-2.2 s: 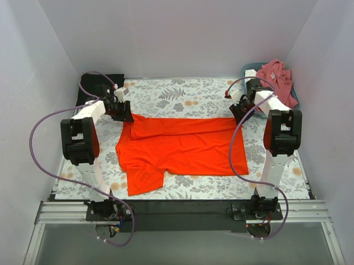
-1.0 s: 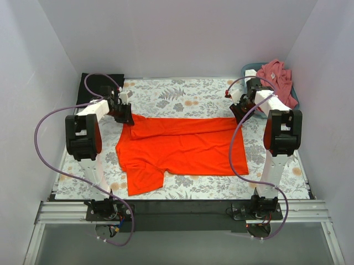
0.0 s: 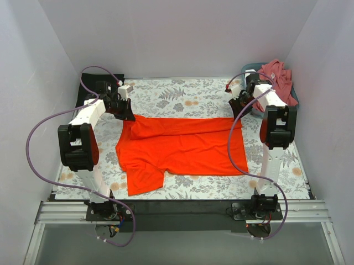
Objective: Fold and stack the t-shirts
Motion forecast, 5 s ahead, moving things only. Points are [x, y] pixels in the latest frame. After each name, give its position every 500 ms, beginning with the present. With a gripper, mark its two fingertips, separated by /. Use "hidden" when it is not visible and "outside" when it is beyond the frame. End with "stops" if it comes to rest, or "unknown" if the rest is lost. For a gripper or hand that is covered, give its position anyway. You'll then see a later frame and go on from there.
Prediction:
robot's left gripper: [135, 119]/[136, 120] [135, 120]/[136, 120] [135, 120]/[136, 120] [135, 120]/[136, 120] [135, 120]/[136, 120] [135, 120]/[136, 120] [133, 123]/[133, 123] [129, 147]/[131, 148] [140, 130]/[144, 132] [151, 134]/[155, 136] [157, 144]/[158, 145]
robot's right gripper: [235, 120]/[238, 118] [236, 120]/[239, 119] [237, 120]/[239, 118] [239, 122]/[242, 120] [238, 122]/[241, 120] [237, 122]/[239, 121] [241, 123]/[241, 123] [243, 138]/[244, 136] [241, 130]/[242, 129] [239, 134]/[241, 134] [240, 134]/[241, 134]

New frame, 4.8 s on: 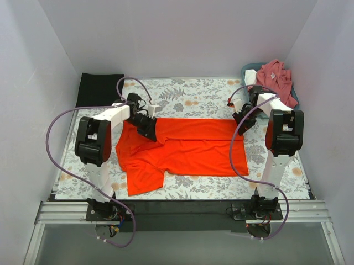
orange-red t-shirt: [178, 150] [178, 150] [178, 150] [178, 145] [179, 136] stops
robot's left gripper: [156, 140]/[157, 141] [145, 126]/[149, 128] [133, 122]/[137, 123] [128, 122]/[133, 122] [130, 112]/[137, 111] [122, 111]/[131, 116] [127, 163]/[133, 172] [127, 161]/[133, 169] [128, 156]/[134, 165] [128, 152]/[133, 159] [131, 151]/[134, 156]
robot's right gripper: [240, 134]/[240, 134] [238, 123]/[240, 122] [230, 122]/[232, 121] [232, 119]/[233, 118] [229, 107]/[234, 103] [233, 113]/[243, 102] [243, 157]/[247, 150] [241, 155]/[244, 149] [243, 153]/[243, 153] stops

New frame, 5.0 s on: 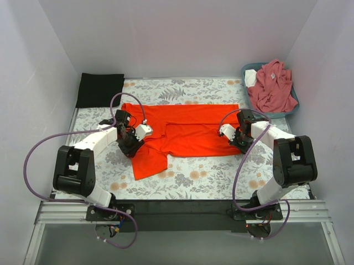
robot's left gripper: [131, 152]/[134, 156] [130, 154]/[131, 155] [126, 152]/[127, 153] [130, 134]/[130, 135] [130, 132]/[131, 133] [125, 126]/[131, 130] [118, 149]/[126, 152] [122, 153]/[129, 155] [121, 151]/[122, 151] [116, 146]/[122, 148] [124, 162]/[129, 164]
robot's right gripper: [243, 153]/[243, 153] [245, 153]/[245, 153] [250, 153]/[250, 153] [247, 136]/[247, 136] [244, 130]/[244, 130] [244, 130]/[250, 122] [244, 144]/[250, 140] [243, 143]/[245, 142] [247, 143]/[247, 143] [249, 144]/[254, 139] [216, 140]/[220, 136]

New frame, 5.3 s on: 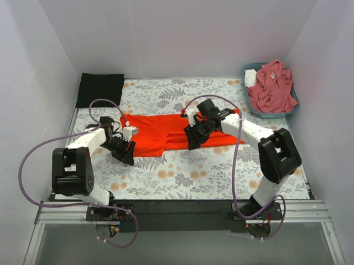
robot's left gripper: [128, 162]/[134, 164] [131, 154]/[137, 156] [128, 154]/[134, 156] [126, 153]/[132, 154] [129, 155]/[132, 155] [131, 146]/[132, 146] [133, 128]/[134, 128] [134, 122]/[135, 122] [131, 118]/[135, 118] [139, 125]/[144, 125] [152, 127]/[157, 128]
robot's right gripper: [189, 149]/[193, 144] [163, 160]/[169, 156] [156, 156]/[162, 152] [159, 155]/[159, 155] [159, 156]/[159, 156] [159, 152]/[159, 152] [158, 134]/[158, 134] [160, 130]/[160, 130] [162, 127]/[168, 124] [194, 118]/[198, 116] [218, 142]/[220, 140]

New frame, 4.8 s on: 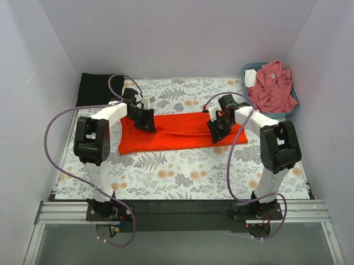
orange-red t-shirt: [182, 131] [182, 131] [182, 130] [183, 130] [184, 131] [184, 131] [183, 133] [182, 133] [180, 136] [178, 142] [181, 134]
robot's left gripper: [151, 132]/[156, 132] [154, 116]/[158, 117] [170, 125]/[174, 127] [169, 130]/[174, 131] [150, 127]/[156, 128] [138, 140]/[144, 142] [138, 117]/[144, 118] [144, 96]/[151, 96] [148, 112]/[155, 112] [156, 112]/[162, 113] [170, 97]/[178, 99]
robot's right gripper: [213, 142]/[215, 140] [221, 135]/[224, 134] [222, 128]/[225, 127] [226, 125]/[229, 124] [229, 128]/[232, 126] [227, 124]/[230, 122] [224, 155]/[226, 152] [214, 154]/[215, 151] [214, 160]/[215, 159] [197, 180]/[197, 177] [195, 143]/[197, 141]

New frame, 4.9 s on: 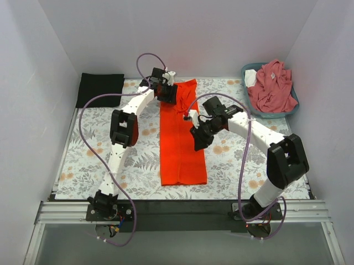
orange-red t-shirt: [181, 134] [181, 134] [181, 134] [181, 134] [181, 134] [181, 134] [181, 134] [181, 134] [180, 126] [180, 120] [179, 117]
robot's left gripper: [169, 101]/[176, 103] [155, 79]/[169, 86] [153, 138]/[158, 156] [161, 182]/[159, 195] [165, 183]/[163, 193] [168, 177]/[166, 188] [168, 179]/[166, 188] [167, 182]/[166, 183] [165, 159]/[165, 161] [164, 128]/[165, 129] [164, 116]/[164, 117]
robot's right gripper: [194, 150]/[195, 148] [198, 123]/[203, 115] [202, 152]/[202, 131] [203, 187]/[200, 178] [202, 187]/[199, 179] [202, 183]/[202, 182] [201, 181]/[201, 181] [202, 182]/[202, 182] [200, 162]/[200, 162] [198, 130]/[198, 130] [196, 118]/[196, 118]

